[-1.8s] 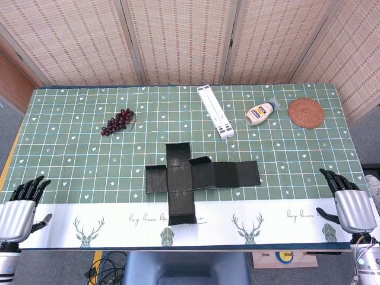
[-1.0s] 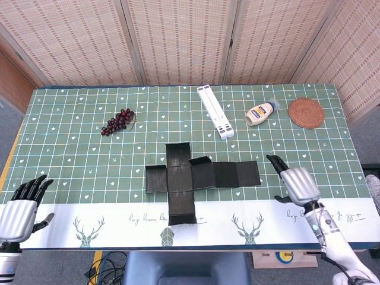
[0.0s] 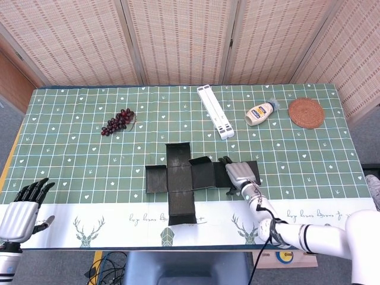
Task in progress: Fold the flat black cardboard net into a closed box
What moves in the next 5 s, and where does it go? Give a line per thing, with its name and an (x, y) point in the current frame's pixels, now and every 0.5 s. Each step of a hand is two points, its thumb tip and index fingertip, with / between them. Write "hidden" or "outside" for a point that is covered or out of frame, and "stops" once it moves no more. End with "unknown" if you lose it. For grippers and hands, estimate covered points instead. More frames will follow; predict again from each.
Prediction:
black cardboard box net: (195, 179) (194, 180) (192, 182) (190, 185) (189, 185) (188, 187) (189, 184) (192, 183) (194, 183) (195, 186) (195, 188)
left robot hand: (54, 216)/(55, 183) (57, 214)/(58, 182) (72, 204)/(76, 180) (105, 195)/(115, 170) (126, 192)/(141, 161) (130, 191)/(144, 160) (142, 194)/(156, 161) (154, 201)/(165, 165) (167, 202)/(175, 167) (172, 204)/(175, 169) (175, 211)/(178, 174)
right robot hand: (226, 194)/(219, 159) (223, 190)/(214, 159) (219, 189)/(210, 161) (217, 191)/(206, 161) (217, 192)/(204, 160) (217, 192)/(202, 161) (216, 192)/(201, 160) (216, 192)/(201, 160) (213, 192)/(195, 163) (213, 193)/(193, 165) (213, 193)/(191, 167)

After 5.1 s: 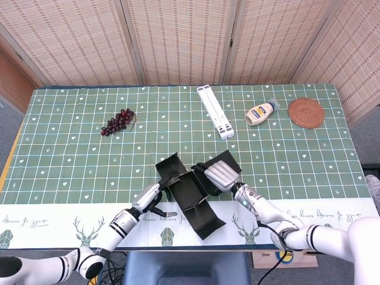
black cardboard box net: (195, 189) (198, 191) (203, 194) (205, 195) (206, 195) (206, 195) (205, 194) (204, 195) (203, 195) (198, 193) (192, 189)
left robot hand: (176, 214)/(179, 175) (182, 212)/(183, 174) (185, 212)/(188, 177) (186, 215)/(189, 180) (187, 218)/(191, 180) (189, 222)/(190, 184) (189, 222)/(187, 188) (189, 222)/(186, 189) (186, 220)/(184, 188) (178, 215)/(179, 183) (173, 211)/(173, 180)
right robot hand: (213, 194)/(191, 167) (214, 194)/(193, 170) (216, 195)/(195, 173) (215, 195)/(194, 176) (212, 195)/(191, 177) (210, 195)/(189, 179) (208, 195)/(187, 180) (208, 196)/(183, 177) (209, 197)/(180, 176) (210, 195)/(183, 172) (212, 196)/(187, 169)

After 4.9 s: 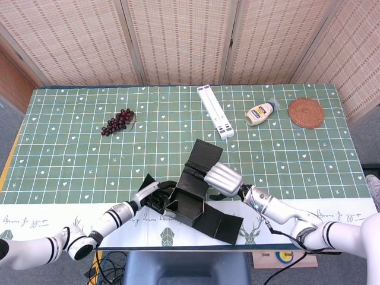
black cardboard box net: (195, 192) (182, 180) (170, 160) (162, 148) (161, 152) (161, 159) (161, 162) (162, 162) (165, 165) (171, 171) (171, 174)
left robot hand: (176, 215)/(176, 183) (164, 200)/(163, 170) (152, 180)/(149, 156) (145, 169)/(141, 147) (146, 173)/(142, 149) (149, 182)/(144, 155) (152, 188)/(146, 158) (153, 189)/(147, 159) (156, 193)/(153, 162) (160, 199)/(161, 168) (160, 204)/(162, 172)
right robot hand: (210, 197)/(183, 170) (217, 196)/(198, 164) (225, 191)/(212, 158) (221, 187)/(211, 152) (204, 184)/(191, 150) (199, 185)/(180, 151) (200, 185)/(181, 153) (199, 184)/(182, 154) (194, 185)/(177, 157) (188, 190)/(169, 168) (183, 196)/(161, 179)

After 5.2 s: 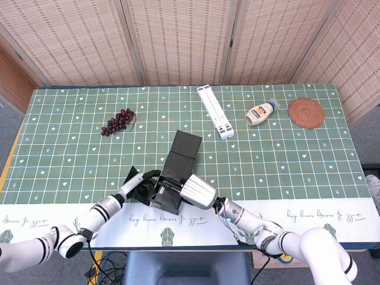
left robot hand: (160, 205)/(161, 173) (161, 207)/(162, 173) (161, 208)/(163, 174) (161, 209)/(163, 174) (161, 209)/(164, 175) (162, 209)/(164, 175) (163, 210)/(165, 177) (164, 210)/(166, 178) stops
right robot hand: (180, 198)/(159, 183) (180, 200)/(161, 188) (181, 201)/(162, 190) (183, 202)/(167, 192) (183, 203)/(171, 194) (183, 204)/(173, 197) (183, 204)/(173, 199) (183, 205)/(173, 201) (184, 207)/(175, 204) (184, 208)/(176, 203) (187, 207)/(172, 199)

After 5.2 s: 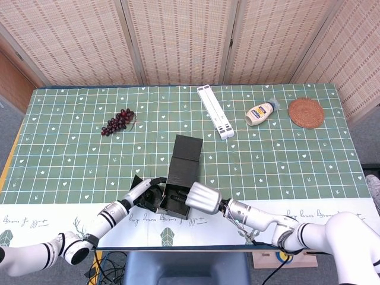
black cardboard box net: (174, 179) (178, 177) (177, 177) (173, 177) (168, 177) (168, 177) (168, 177) (166, 178) (170, 167) (179, 152) (184, 151)
left robot hand: (166, 212)/(167, 180) (166, 212)/(169, 177) (158, 207)/(161, 169) (149, 204)/(151, 165) (140, 203)/(141, 163) (138, 205)/(138, 164) (138, 206)/(139, 165) (135, 204)/(134, 163) (121, 192)/(117, 153) (108, 176)/(99, 139) (121, 174)/(110, 133)
right robot hand: (188, 206)/(171, 197) (193, 202)/(174, 188) (213, 197)/(193, 179) (207, 188)/(189, 168) (194, 177)/(178, 157) (203, 197)/(192, 166) (197, 209)/(191, 172) (185, 210)/(185, 172) (182, 200)/(188, 165) (186, 186)/(199, 154) (191, 184)/(206, 154)

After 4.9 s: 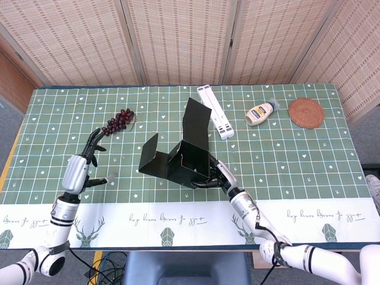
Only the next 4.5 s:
black cardboard box net: (185, 150) (180, 153) (176, 156) (172, 154) (169, 155) (167, 157) (162, 159) (160, 163) (161, 168) (162, 172)
left robot hand: (117, 173)/(105, 133) (136, 175)/(126, 135) (144, 178)/(138, 140) (151, 180)/(156, 156) (150, 184)/(157, 159) (150, 187)/(159, 164) (148, 190)/(157, 170) (148, 194)/(156, 175) (149, 199)/(156, 181) (152, 206)/(158, 189)
right robot hand: (192, 183)/(207, 154) (188, 188)/(202, 157) (182, 192)/(195, 160) (177, 195)/(188, 161) (175, 196)/(185, 161) (173, 197)/(183, 162) (170, 197)/(179, 162) (170, 199)/(176, 165) (172, 202)/(176, 169) (174, 206)/(177, 174)

